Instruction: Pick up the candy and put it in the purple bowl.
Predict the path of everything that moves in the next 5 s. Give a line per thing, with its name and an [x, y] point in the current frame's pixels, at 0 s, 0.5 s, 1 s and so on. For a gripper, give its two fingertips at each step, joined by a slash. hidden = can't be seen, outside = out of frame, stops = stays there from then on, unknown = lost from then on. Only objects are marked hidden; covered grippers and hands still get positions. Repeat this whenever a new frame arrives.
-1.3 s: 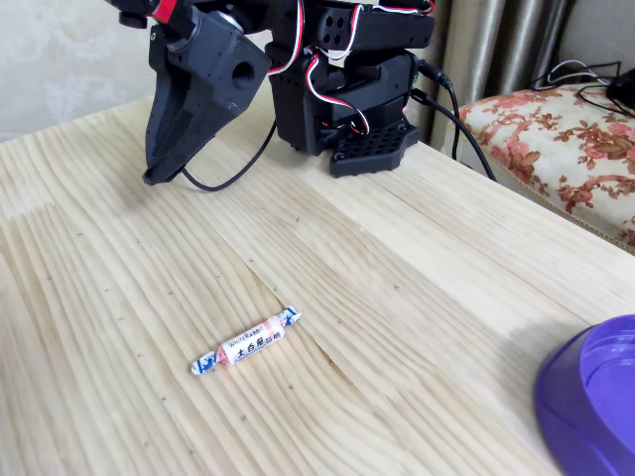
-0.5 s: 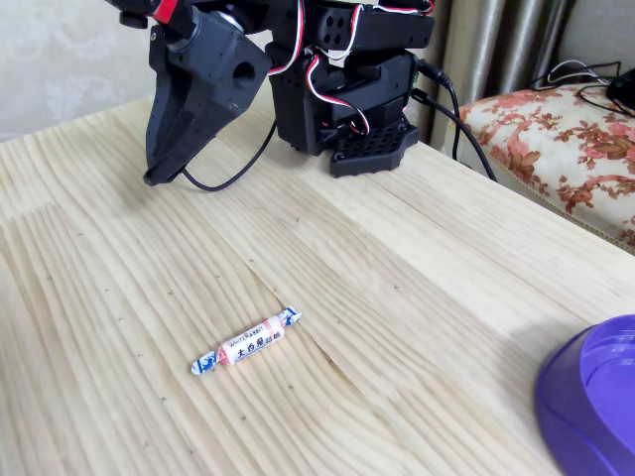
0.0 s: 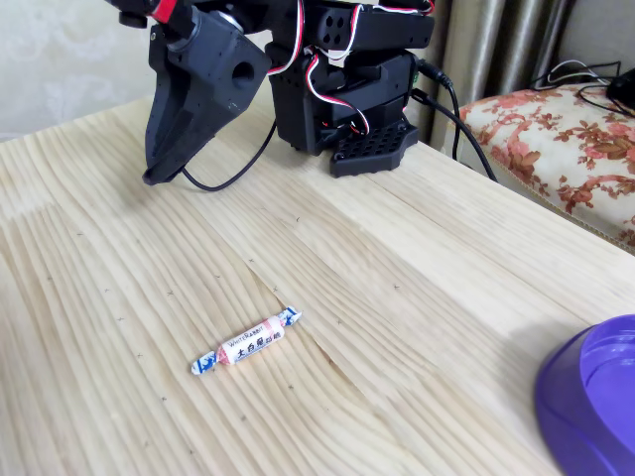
black robot gripper: [155, 181]/[151, 174] [155, 181]/[151, 174] [155, 181]/[151, 174] [155, 181]/[151, 174] [159, 159]/[154, 151] [164, 136]/[158, 129] [187, 139]/[181, 132] [268, 234]/[258, 220] [277, 286]/[245, 246] [284, 330]/[234, 270] [279, 346]/[232, 285]

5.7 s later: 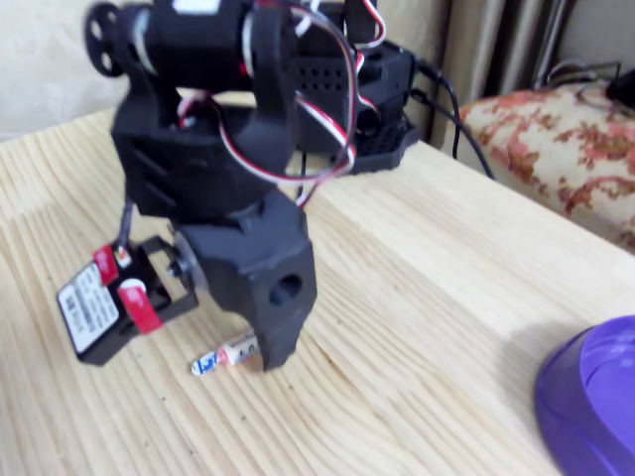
wrapped White Rabbit candy: [248, 341] [248, 341] [248, 341] [248, 341] [248, 340] [214, 272] [157, 159] hidden hidden hidden hidden
black robot gripper: [272, 367]/[229, 305] [272, 368]/[236, 314] [272, 368]/[243, 322] [268, 367]/[246, 329] [257, 361]/[245, 335] [222, 292]/[212, 269] [171, 181]/[159, 156] outside outside outside outside

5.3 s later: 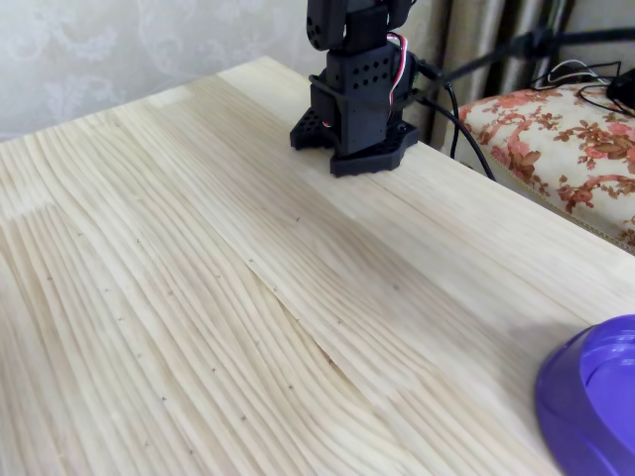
black robot gripper: outside outside outside outside outside [139, 58]/[135, 49] [126, 97]/[122, 88] [118, 132]/[114, 123] [130, 150]/[126, 141] [142, 168]/[137, 159] [149, 178]/[144, 169]

